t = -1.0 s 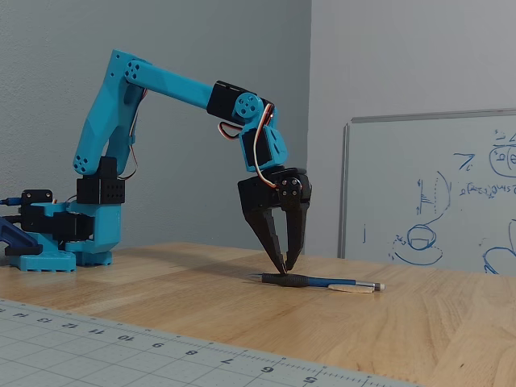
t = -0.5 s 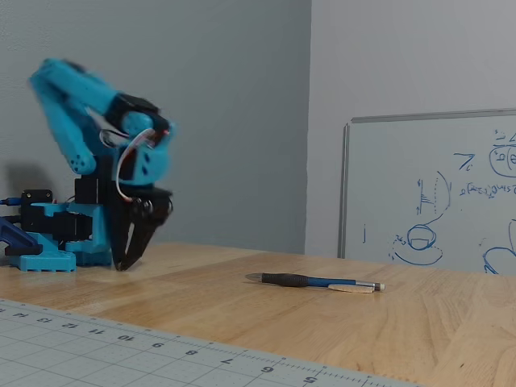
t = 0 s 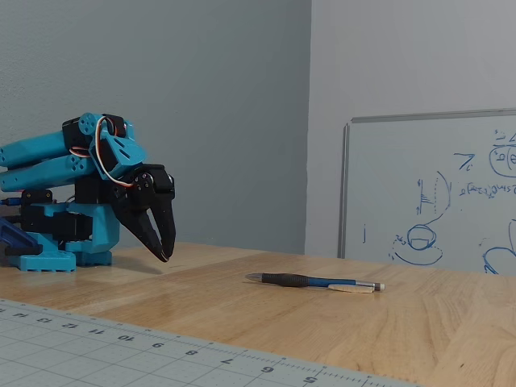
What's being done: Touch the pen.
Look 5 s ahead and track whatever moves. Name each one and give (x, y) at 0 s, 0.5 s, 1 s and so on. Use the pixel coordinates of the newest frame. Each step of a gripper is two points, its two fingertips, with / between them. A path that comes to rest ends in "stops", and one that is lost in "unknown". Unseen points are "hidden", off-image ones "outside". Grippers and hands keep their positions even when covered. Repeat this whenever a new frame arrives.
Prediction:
gripper: (168, 261)/(169, 261) (168, 261)/(169, 261) (177, 241)/(177, 241) (210, 213)/(211, 213) (276, 226)/(276, 226) (292, 245)/(292, 245) (288, 254)/(288, 254) (278, 268)/(278, 268) (273, 279)/(273, 279) (278, 276)/(278, 276) (282, 271)/(282, 271)

